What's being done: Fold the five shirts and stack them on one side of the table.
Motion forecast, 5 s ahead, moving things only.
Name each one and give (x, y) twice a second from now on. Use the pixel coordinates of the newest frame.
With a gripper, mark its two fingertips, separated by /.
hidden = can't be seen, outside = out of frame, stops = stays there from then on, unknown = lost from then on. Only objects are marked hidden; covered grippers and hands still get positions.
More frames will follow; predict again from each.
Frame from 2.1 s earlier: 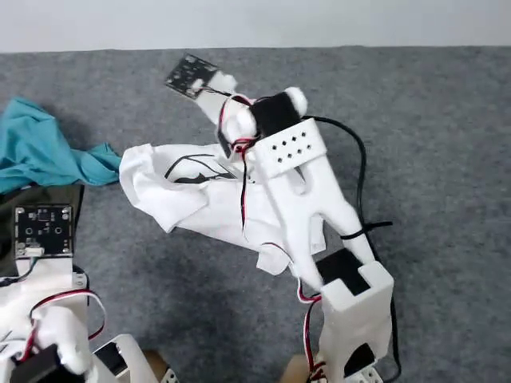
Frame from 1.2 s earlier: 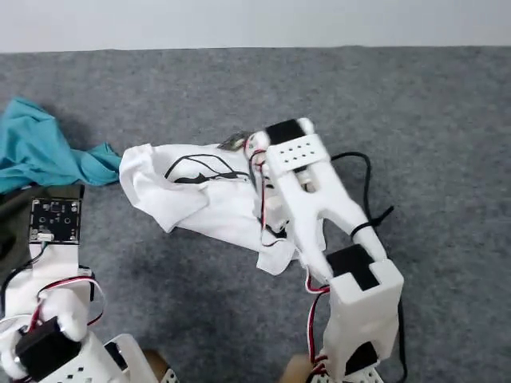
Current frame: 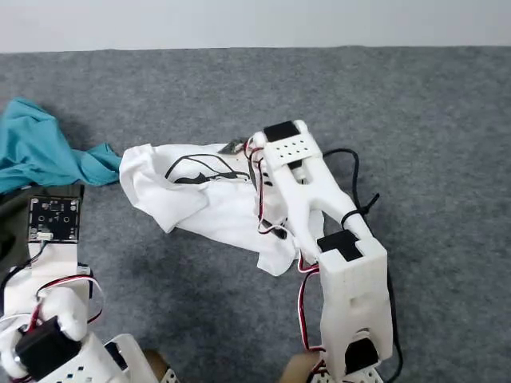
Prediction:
white T-shirt: (225, 195) (225, 195) (225, 195) (226, 194) (227, 192) (232, 180) (232, 203) (238, 210) (247, 215) stops
left gripper: (63, 267)/(55, 266) (75, 265)/(67, 263) (76, 266)/(68, 264) (77, 266)/(69, 264) (77, 266)/(69, 264) (71, 256)/(63, 255) (73, 204)/(64, 203) (153, 174)/(140, 165) (218, 200)/(204, 182) (246, 217)/(233, 191) (267, 229)/(255, 195)
right gripper: (282, 236)/(294, 225) (282, 227)/(292, 219) (281, 237)/(289, 231) (282, 228)/(289, 223) (283, 215)/(290, 210) (292, 190)/(299, 184) (302, 213)/(307, 207) (303, 230)/(309, 224) (329, 247)/(335, 241) (335, 255)/(340, 249) (334, 260)/(339, 255)

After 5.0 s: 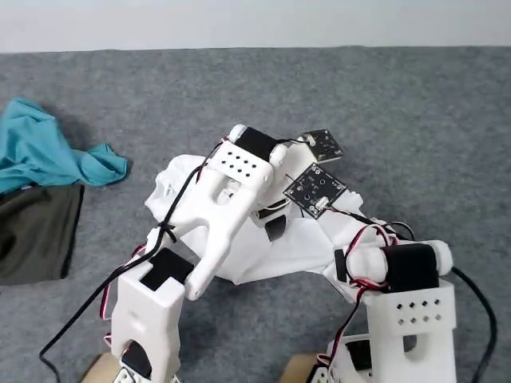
white T-shirt: (249, 216) (249, 216) (249, 215) (249, 212) (249, 209) (242, 210) (208, 224) (173, 239) (175, 299) (188, 267) (213, 235)
left gripper: (267, 229)/(255, 195) (265, 231)/(255, 200) (260, 220)/(253, 200) (246, 199)/(242, 194) (205, 179)/(200, 174) (172, 162)/(167, 158) outside outside outside (2, 162)/(0, 165) (54, 114)/(49, 115)
right gripper: (334, 260)/(339, 255) (334, 260)/(339, 255) (334, 260)/(339, 255) (334, 258)/(340, 252) (337, 246)/(343, 241) (346, 232)/(352, 227) (377, 209)/(384, 203) (408, 185)/(417, 180) (417, 240)/(427, 233) (400, 222)/(408, 217) (384, 193)/(393, 187)

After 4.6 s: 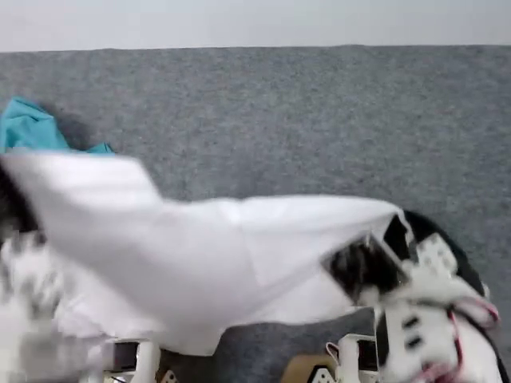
white T-shirt: (192, 255) (218, 230) (232, 211) (234, 196) (235, 195) (237, 197) (240, 201) stops
left gripper: (2, 162)/(0, 165) (66, 102)/(61, 102) (108, 53)/(102, 52) (114, 36)/(109, 35) (127, 41)/(120, 40) (138, 55)/(124, 49) (147, 83)/(120, 62) (138, 111)/(111, 90) (146, 164)/(125, 141) (151, 185)/(130, 163) (155, 206)/(136, 185)
right gripper: (396, 215)/(404, 210) (381, 187)/(390, 181) (374, 166)/(383, 159) (369, 148)/(376, 143) (357, 133)/(365, 129) (349, 125)/(360, 119) (347, 126)/(366, 114) (354, 140)/(374, 127) (359, 172)/(379, 160) (358, 204)/(378, 192) (357, 237)/(376, 224)

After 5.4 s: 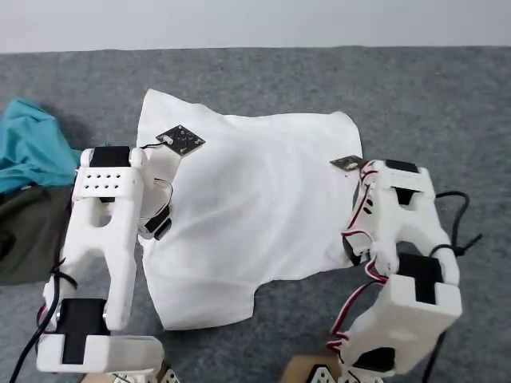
left gripper: (159, 223)/(141, 202) (163, 221)/(145, 201) (167, 220)/(148, 199) (167, 220)/(148, 200) (167, 221)/(148, 200) (167, 221)/(148, 200) (167, 222)/(148, 201) (166, 223)/(148, 202) (166, 224)/(148, 203) (164, 236)/(146, 214) (160, 254)/(143, 231)
right gripper: (356, 263)/(375, 250) (359, 264)/(377, 251) (363, 264)/(380, 251) (369, 257)/(384, 245) (366, 251)/(381, 240) (362, 245)/(377, 235) (364, 244)/(378, 235) (374, 251)/(385, 243) (384, 257)/(392, 251) (384, 260)/(393, 253) (377, 259)/(391, 251)

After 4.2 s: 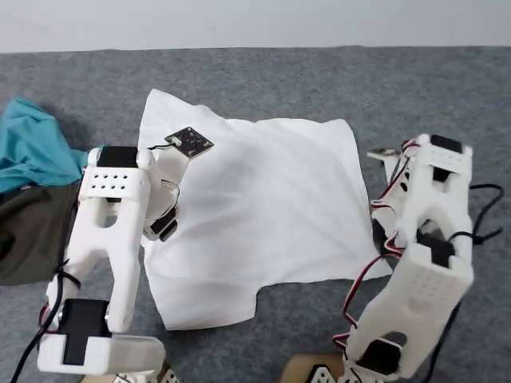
left gripper: (166, 225)/(148, 203) (162, 243)/(145, 221) (159, 261)/(142, 238) (155, 278)/(138, 255) (178, 310)/(171, 280) (182, 320)/(179, 289) (181, 322)/(178, 292) (181, 316)/(179, 295) (182, 311)/(179, 298) (182, 303)/(179, 297) (177, 286)/(173, 280)
right gripper: (388, 260)/(395, 255) (381, 260)/(392, 252) (375, 259)/(389, 250) (368, 259)/(386, 247) (388, 274)/(408, 270) (397, 275)/(416, 274) (398, 273)/(418, 271) (399, 272)/(418, 271) (399, 272)/(418, 270) (397, 270)/(416, 268) (384, 265)/(404, 260)

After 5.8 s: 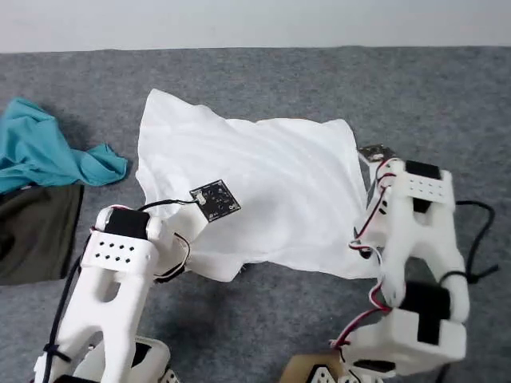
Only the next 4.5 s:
white T-shirt: (247, 193) (247, 193) (246, 193) (245, 189) (244, 188) (244, 189) (244, 191) (243, 192) (240, 193) (234, 196)
left gripper: (170, 259)/(165, 253) (170, 259)/(165, 253) (170, 259)/(165, 253) (170, 252)/(165, 246) (169, 247)/(164, 242) (169, 247)/(164, 242) (169, 253)/(164, 247) stops
right gripper: (365, 257)/(385, 247) (352, 265)/(372, 254) (353, 265)/(369, 255) (354, 246)/(366, 238) (353, 243)/(367, 234) (351, 255)/(368, 243) (342, 263)/(360, 251) (339, 262)/(355, 252) (342, 260)/(353, 252) (340, 265)/(349, 257)

